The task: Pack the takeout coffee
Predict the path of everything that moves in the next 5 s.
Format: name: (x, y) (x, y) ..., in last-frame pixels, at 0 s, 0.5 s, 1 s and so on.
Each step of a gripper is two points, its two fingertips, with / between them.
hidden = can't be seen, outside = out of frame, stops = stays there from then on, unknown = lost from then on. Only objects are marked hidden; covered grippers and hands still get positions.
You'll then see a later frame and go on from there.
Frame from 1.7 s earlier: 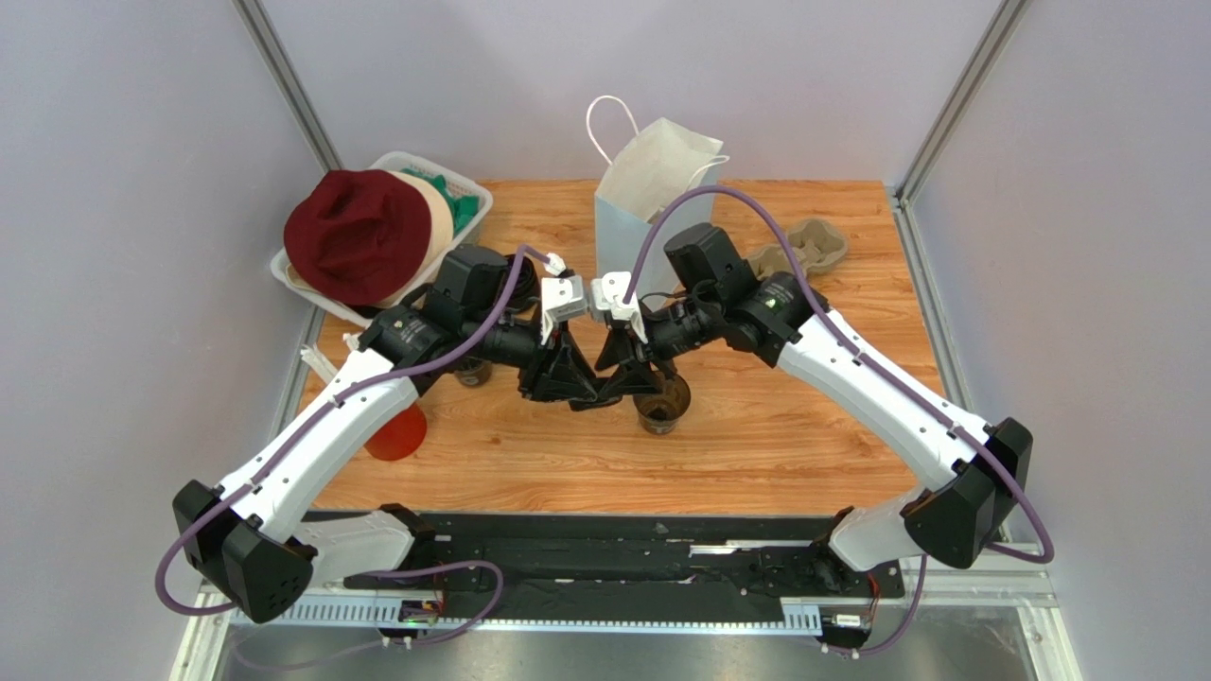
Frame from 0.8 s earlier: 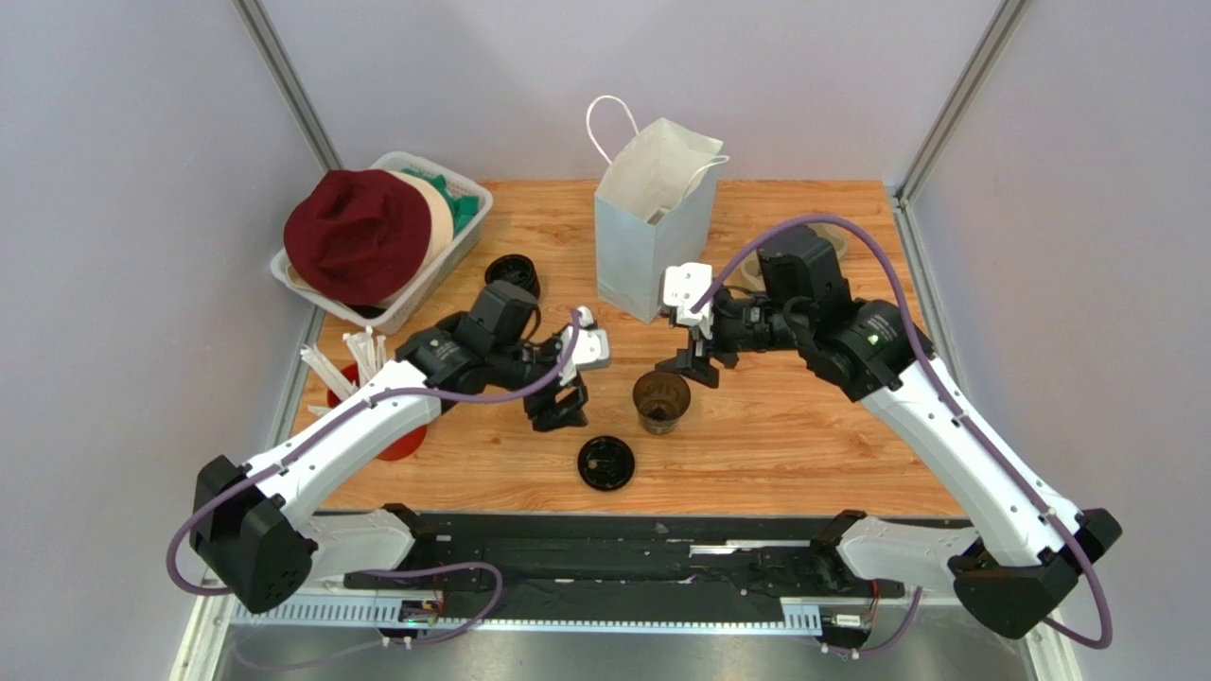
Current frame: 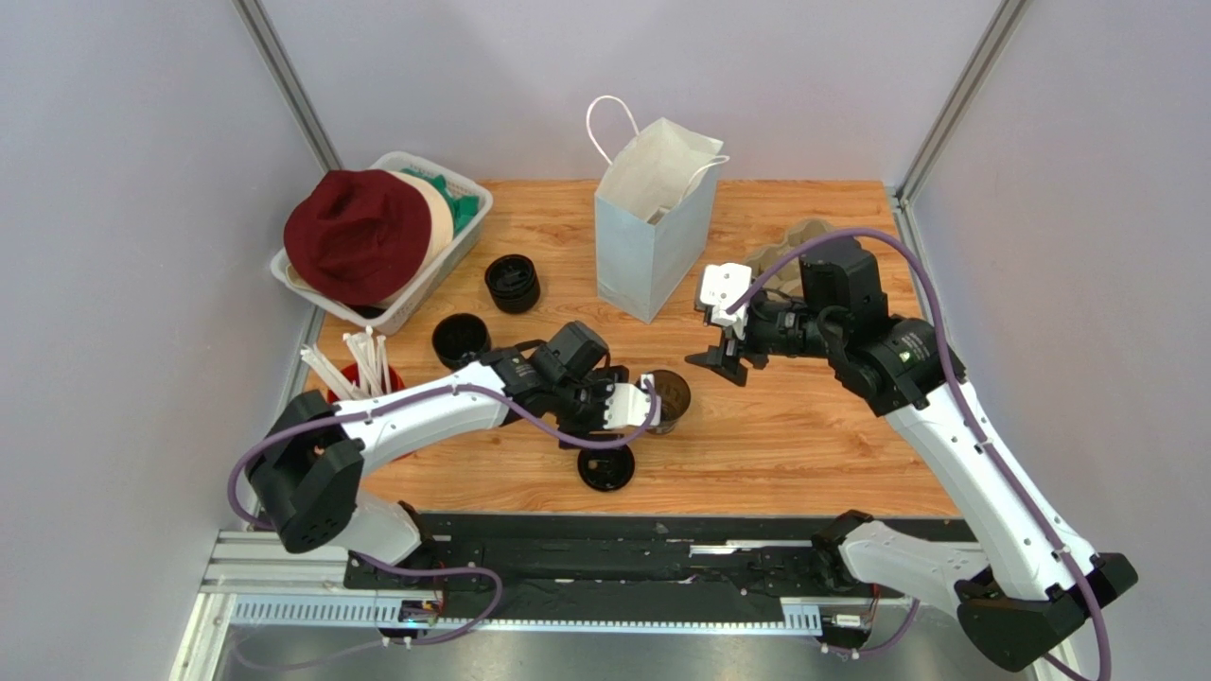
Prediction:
black coffee cup lid: (605, 463) hidden hidden hidden hidden (571, 282) (584, 264) (567, 206) (557, 215) (581, 281) (581, 330)
robot's left gripper: (602, 404)/(599, 444) (616, 455)/(605, 490) (605, 466)/(599, 494) (608, 478)/(604, 494) (604, 472)/(604, 472) (584, 327)/(584, 327) (587, 278)/(587, 278) (565, 224)/(565, 224) (545, 206)/(545, 206) (584, 290)/(584, 290) (585, 339)/(585, 339)
robot's right gripper: (687, 357)/(696, 309) (696, 350)/(708, 303) (701, 353)/(714, 306) (700, 355)/(713, 309) (702, 354)/(715, 308) (695, 355)/(703, 297) (648, 333)/(651, 271) (608, 309)/(612, 252) (591, 273)/(598, 207) (628, 286)/(627, 216) (631, 351)/(611, 286)

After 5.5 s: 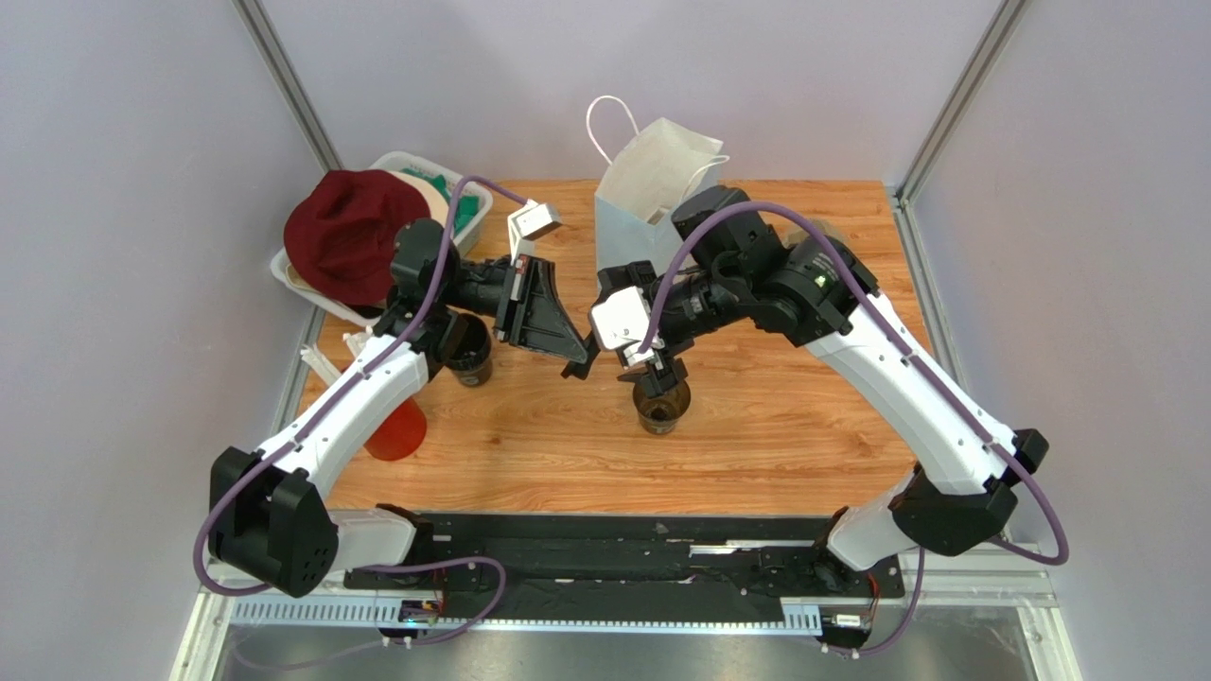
black coffee cup lid: (585, 352) (583, 367) (580, 374) (583, 371) (590, 373) (588, 396) (585, 391) stops
robot's left gripper: (589, 356)/(589, 356) (586, 372)/(586, 372) (585, 381)/(582, 382) (596, 359)/(575, 370) (592, 285)/(571, 303) (548, 296)/(513, 353) (450, 173)/(479, 241) (496, 277)/(521, 329) (552, 340)/(555, 398) (571, 359)/(572, 409) (576, 369)/(576, 424)
robot's right gripper: (619, 375)/(593, 310) (601, 371)/(581, 331) (599, 374)/(589, 356) (603, 375)/(597, 361) (604, 387)/(599, 373) (613, 402)/(608, 387) (605, 394)/(601, 379) (595, 393)/(592, 379) stops

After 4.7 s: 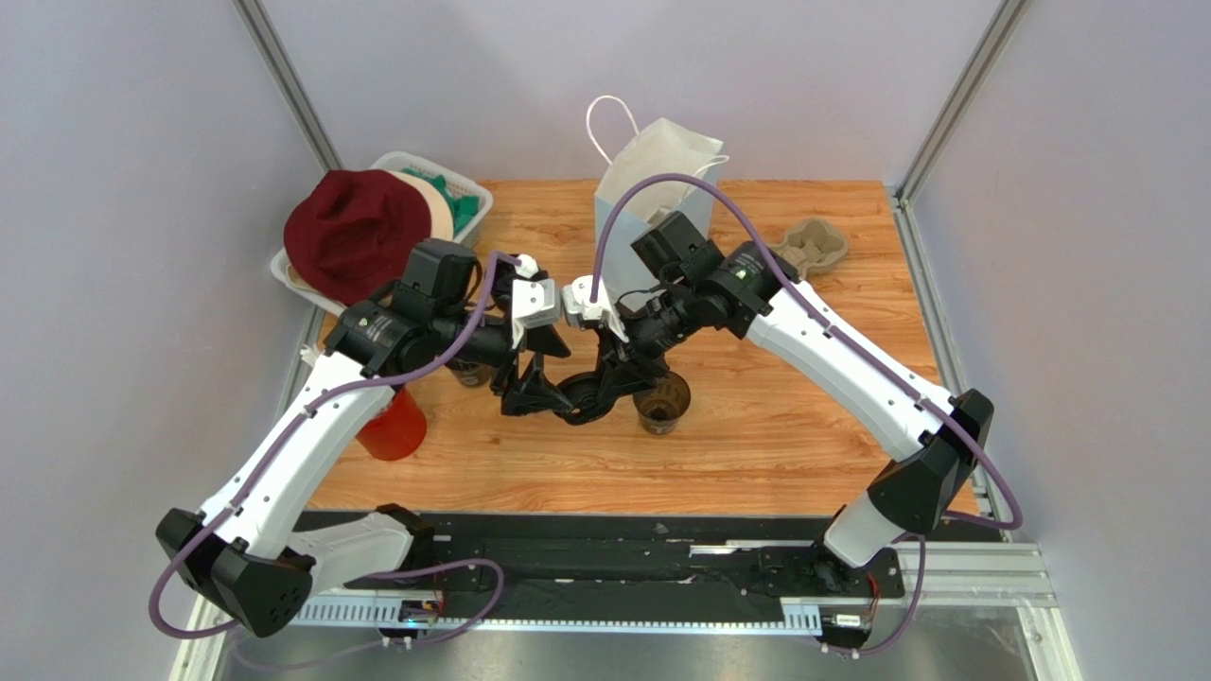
black coffee cup lid: (583, 397) (575, 382) (574, 378) (576, 376) (578, 368) (585, 334) (592, 298) (592, 290) (592, 289) (592, 297) (588, 309)
robot's left gripper: (572, 359)/(574, 409) (580, 364)/(580, 418) (586, 369)/(585, 410) (587, 375)/(587, 391) (589, 378)/(589, 391) (593, 322)/(594, 334) (604, 304)/(606, 314) (605, 291)/(606, 301) (604, 290)/(606, 299) (600, 280)/(604, 303) (599, 291)/(602, 317)
robot's right gripper: (598, 400)/(595, 388) (592, 383)/(589, 371) (583, 380)/(581, 369) (584, 382)/(581, 371) (596, 375)/(591, 344) (635, 346)/(630, 299) (618, 321)/(611, 284) (611, 313)/(606, 291) (605, 304)/(603, 296) (607, 312)/(605, 304) (605, 320)/(602, 311)

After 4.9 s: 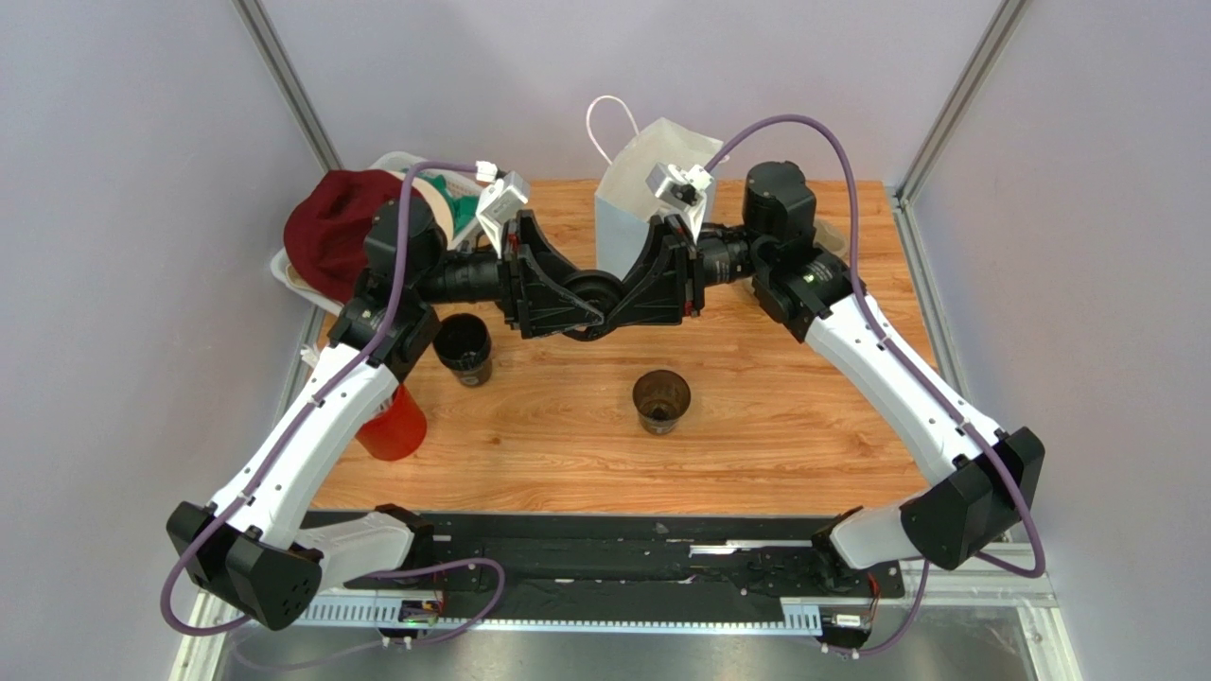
black coffee cup lid: (590, 305) (577, 327) (579, 321) (568, 305) (548, 298) (551, 298) (553, 300) (554, 301) (561, 308) (589, 329) (642, 355)
robot's left gripper: (600, 288)/(602, 315) (599, 293)/(602, 318) (600, 305)/(601, 314) (582, 281)/(587, 287) (559, 283)/(566, 284) (564, 285)/(569, 285) (568, 287)/(573, 287) (569, 290)/(574, 289) (566, 290)/(573, 289) (543, 275)/(561, 273) (489, 251)/(519, 259)
robot's right gripper: (607, 318)/(604, 309) (597, 333)/(594, 324) (597, 336)/(594, 322) (624, 331)/(630, 284) (586, 383)/(583, 335) (568, 375)/(567, 330) (560, 367)/(559, 325) (555, 345)/(555, 329) (555, 333)/(555, 332) (580, 356)/(580, 355) (646, 378)/(646, 377)

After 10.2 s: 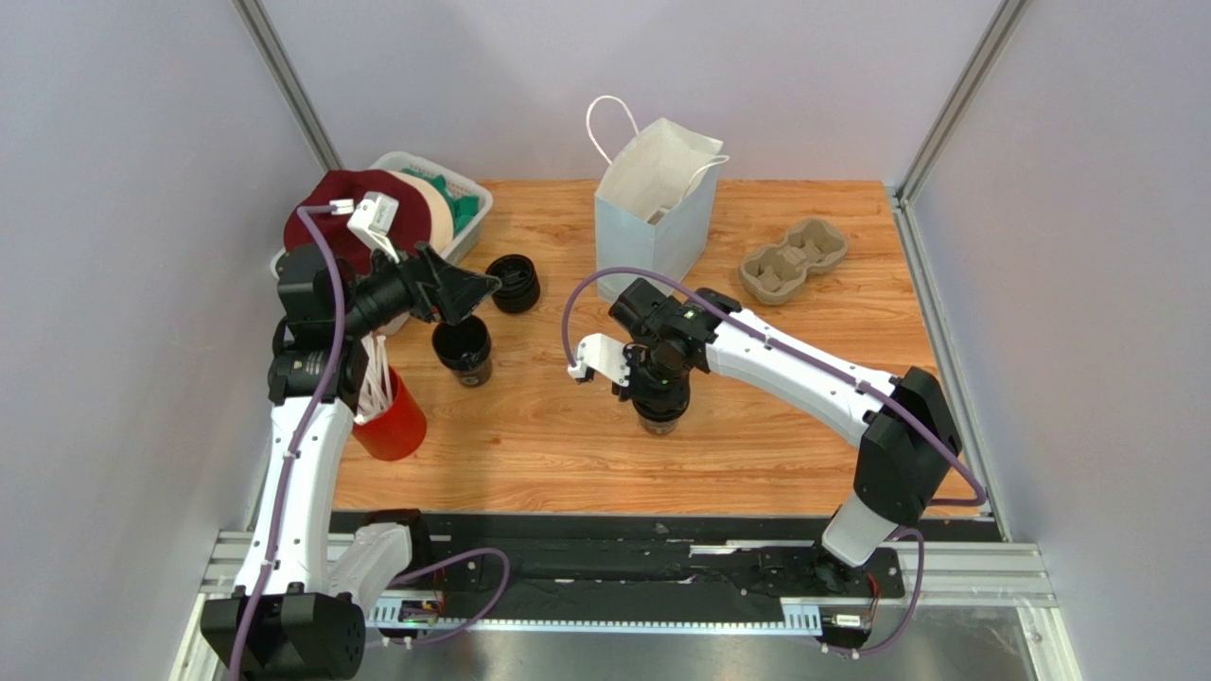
robot's left gripper: (463, 271)/(496, 279) (463, 273)/(495, 280) (463, 273)/(495, 280) (462, 272)/(495, 279) (462, 272)/(494, 279) (462, 272)/(494, 279) (462, 272)/(494, 279) (527, 290)/(559, 310) (609, 369)/(639, 390) (628, 368)/(657, 387) (634, 380)/(663, 399)
robot's right gripper: (659, 408)/(659, 407) (660, 406)/(660, 405) (663, 412)/(663, 411) (662, 411)/(662, 411) (661, 414)/(661, 414) (660, 421)/(660, 408) (659, 417)/(661, 388) (694, 359)/(717, 311) (734, 360)/(773, 330) (719, 371)/(752, 345) (717, 372)/(749, 346)

